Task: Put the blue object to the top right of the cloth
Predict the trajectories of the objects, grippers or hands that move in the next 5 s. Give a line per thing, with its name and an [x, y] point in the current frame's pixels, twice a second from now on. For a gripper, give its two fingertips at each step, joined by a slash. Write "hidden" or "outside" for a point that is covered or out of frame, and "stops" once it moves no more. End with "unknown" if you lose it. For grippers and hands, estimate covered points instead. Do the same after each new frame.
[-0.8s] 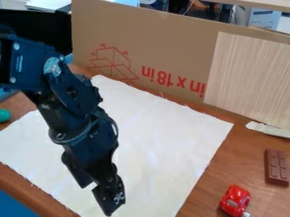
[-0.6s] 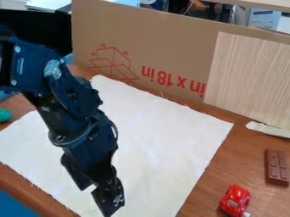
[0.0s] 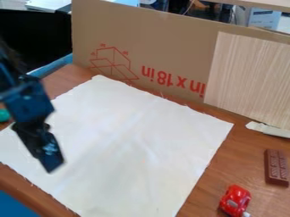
teal oblong toy: [1, 116] hidden [1, 116] [1, 116] [1, 116] [1, 116] [1, 117] [0, 120] [4, 121] [17, 127] [21, 125]
black robot gripper: [56, 168]/[38, 155] [32, 148]/[18, 138] [26, 121]/[11, 113] [12, 104]/[2, 97] outside outside outside [1, 127]/[3, 114] [5, 129]/[8, 119] [23, 135]/[22, 126] [29, 133]/[26, 124]

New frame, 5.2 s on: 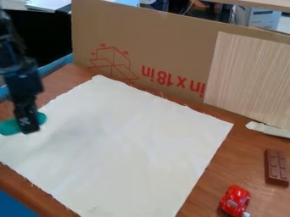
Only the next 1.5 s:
teal oblong toy: [23, 124] [73, 141] [120, 142] [157, 144]
black robot gripper: [32, 132]/[27, 123] [85, 147]/[79, 138] [132, 147]/[124, 139] [170, 147]/[160, 139]

